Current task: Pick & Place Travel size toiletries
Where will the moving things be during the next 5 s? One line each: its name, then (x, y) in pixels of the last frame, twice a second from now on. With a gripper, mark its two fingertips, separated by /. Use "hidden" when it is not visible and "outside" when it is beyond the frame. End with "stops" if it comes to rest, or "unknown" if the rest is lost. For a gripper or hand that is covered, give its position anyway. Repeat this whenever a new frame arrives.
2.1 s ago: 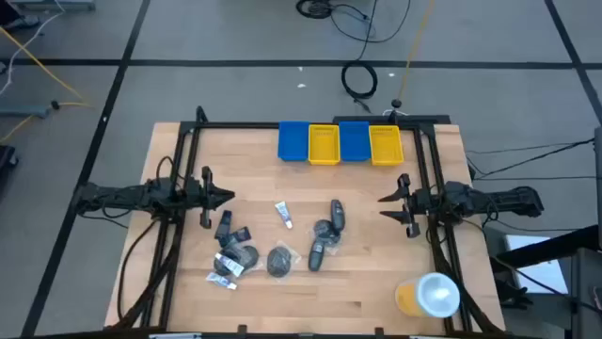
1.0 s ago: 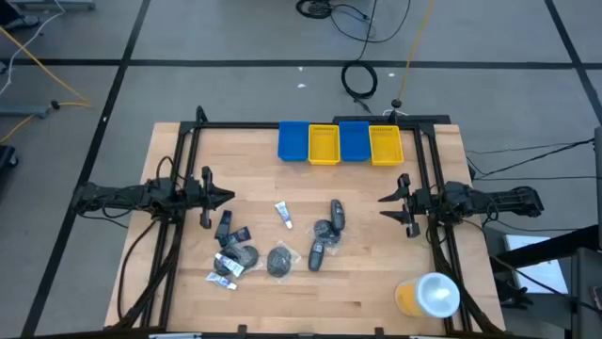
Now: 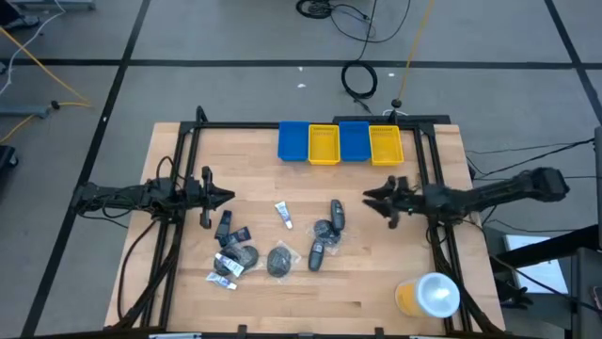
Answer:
dark gray bottle: (338, 215) (338, 215) (338, 215) (338, 215) (336, 214) (333, 214) (313, 167) (323, 142) hidden hidden hidden
robot's right gripper: (362, 201)/(363, 194) (334, 208)/(335, 200) (329, 204)/(336, 192) (325, 219)/(336, 203) (327, 220)/(339, 206) (330, 215)/(337, 207) (312, 169)/(321, 162) (317, 145)/(327, 142) (317, 145)/(327, 141) (315, 146)/(327, 142) (310, 148)/(320, 141)

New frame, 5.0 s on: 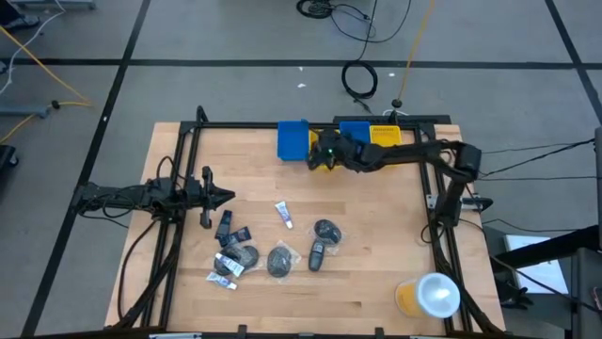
gray pad in plastic wrap: (326, 233) (326, 233) (326, 233) (326, 233) (326, 233) (327, 232) (327, 226) (327, 217) (326, 216) (328, 209) (325, 206)
robot's left gripper: (236, 193)/(236, 195) (236, 193)/(236, 195) (236, 193)/(236, 194) (236, 193)/(236, 194) (236, 193)/(236, 194) (236, 193)/(236, 194) (236, 193)/(236, 194) (236, 193)/(236, 194) (235, 192)/(235, 193) (240, 192)/(241, 193) (254, 192)/(254, 194)
robot's right gripper: (310, 148)/(320, 141) (320, 171)/(321, 169) (322, 158)/(322, 158) (317, 191)/(317, 191) (341, 230)/(343, 224) (337, 253)/(335, 238) (329, 238)/(328, 228) (330, 234)/(329, 224) (338, 233)/(334, 218) (337, 220)/(335, 213) (321, 217)/(321, 217)

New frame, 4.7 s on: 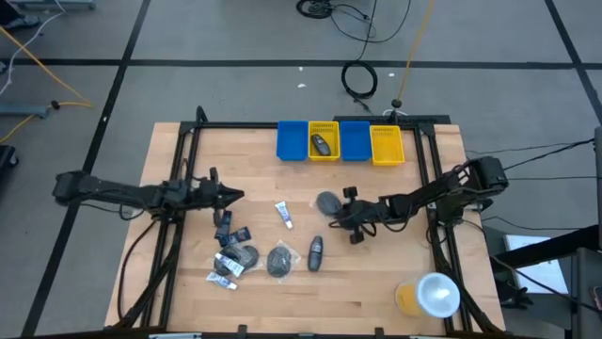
gray pad in plastic wrap: (329, 204) (323, 207) (316, 210) (310, 206) (302, 174) (295, 141) (291, 133) (290, 142) stops
robot's left gripper: (246, 193)/(246, 194) (262, 190)/(264, 198) (301, 201)/(301, 216) (309, 210)/(308, 216) (301, 204)/(301, 205) (286, 142)/(287, 142) (291, 135)/(293, 136) (288, 139)/(291, 141) (280, 134)/(288, 139) (280, 154)/(284, 161) (275, 195)/(278, 201)
robot's right gripper: (332, 217)/(332, 215) (318, 218)/(318, 217) (317, 216)/(317, 216) (317, 217)/(317, 217) (318, 217)/(319, 209) (318, 210)/(323, 200) (316, 210)/(321, 201) (316, 210)/(321, 201) (316, 211)/(321, 201) (315, 216)/(319, 206) (308, 228)/(310, 217)

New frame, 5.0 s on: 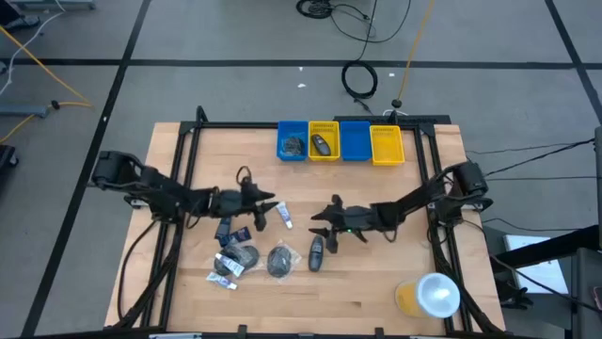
white toothpaste tube: (283, 215) (284, 215) (284, 215) (298, 193) (318, 160) hidden hidden (354, 144) stops
robot's right gripper: (308, 228)/(310, 217) (286, 227)/(292, 211) (285, 221)/(290, 212) (299, 205)/(300, 202) (344, 146)/(347, 144) (352, 143)/(356, 142) (348, 143)/(354, 142) (340, 139)/(349, 135) (312, 202)/(316, 194) (314, 246)/(319, 231) (317, 276)/(319, 254)

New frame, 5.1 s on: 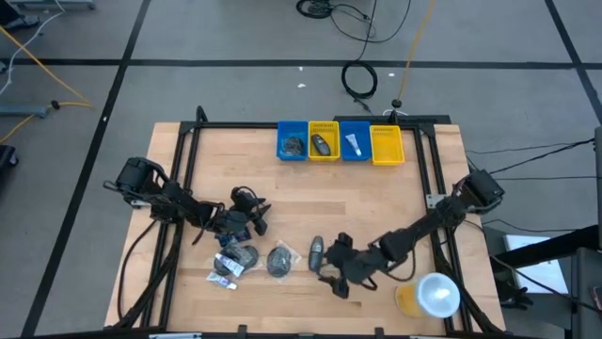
dark navy tube: (224, 224) hidden (224, 220) (229, 220) (258, 206) (293, 208) (313, 215) hidden hidden hidden hidden
robot's left gripper: (268, 201)/(272, 206) (248, 213)/(251, 219) (221, 215)/(228, 221) (229, 214)/(236, 220) (263, 200)/(265, 202) (298, 201)/(298, 205) (319, 213)/(319, 217) (319, 211)/(318, 222) (289, 188)/(295, 207) (266, 191)/(274, 205) (265, 193)/(273, 207)
robot's right gripper: (318, 278)/(322, 257) (321, 259)/(328, 239) (319, 239)/(326, 220) (320, 234)/(328, 215) (321, 237)/(328, 217) (309, 233)/(314, 213) (304, 232)/(306, 213) (304, 228)/(306, 218) (318, 214)/(322, 207) (359, 169)/(364, 166) (379, 148)/(385, 147)

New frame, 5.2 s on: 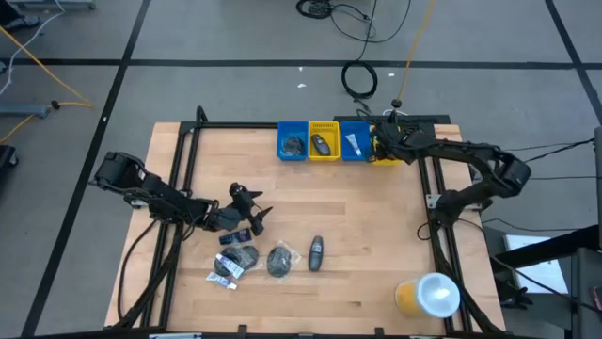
gray pad in plastic wrap: (237, 260) (237, 260) (237, 260) (237, 260) (237, 260) (237, 260) (237, 260) (237, 260) (237, 260) (259, 234) (275, 214)
white toothpaste tube: (229, 266) (229, 266) (229, 266) (229, 266) (229, 266) (229, 266) (230, 265) (230, 264) (230, 264) (250, 251) (258, 249)
robot's left gripper: (265, 193)/(273, 207) (265, 194)/(273, 208) (265, 195)/(273, 208) (265, 195)/(273, 209) (265, 194)/(273, 208) (275, 203)/(279, 220) (253, 218)/(255, 235) (238, 240)/(240, 258) (242, 247)/(242, 253) (262, 231)/(262, 231) (284, 205)/(284, 206)
robot's right gripper: (381, 148)/(387, 147) (377, 152)/(383, 151) (374, 149)/(384, 148) (359, 140)/(368, 137) (341, 201)/(342, 192) (314, 232)/(314, 222) (295, 240)/(296, 223) (295, 240)/(296, 222) (295, 238)/(296, 220) (295, 235)/(296, 217) (285, 223)/(290, 208)

